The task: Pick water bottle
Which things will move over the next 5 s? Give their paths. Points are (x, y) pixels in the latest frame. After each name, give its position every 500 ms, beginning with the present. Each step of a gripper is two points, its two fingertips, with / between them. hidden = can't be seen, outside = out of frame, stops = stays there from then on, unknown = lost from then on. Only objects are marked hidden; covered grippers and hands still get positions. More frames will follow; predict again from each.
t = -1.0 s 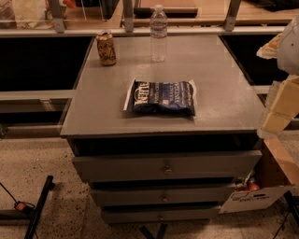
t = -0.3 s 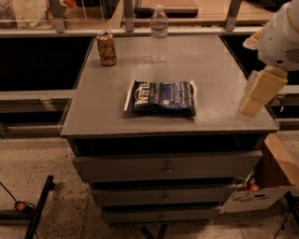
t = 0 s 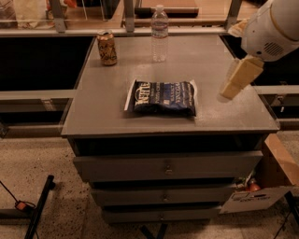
robot gripper: (221, 99)/(229, 31) (217, 97)/(227, 29) (218, 99)/(230, 30) (197, 92)/(219, 29) (180, 77)/(206, 24) (175, 77)/(204, 24) (165, 75)/(199, 25) (157, 65)/(195, 17) (156, 62)/(195, 16) (156, 54)/(201, 18) (155, 49)/(201, 21)

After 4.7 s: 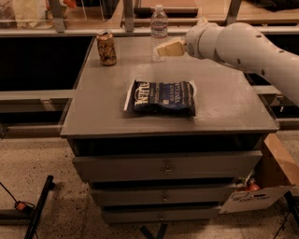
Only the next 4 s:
clear plastic water bottle: (159, 35) (159, 35) (159, 35) (159, 35) (159, 35) (159, 35) (158, 32) (157, 29) (156, 25)
robot gripper: (156, 51)/(203, 19) (155, 49)/(200, 22) (151, 49)/(194, 26) (146, 50)/(185, 27) (143, 48)/(178, 26) (140, 46)/(171, 24) (141, 41)/(167, 23) (144, 35)/(164, 21) (147, 29)/(160, 20)

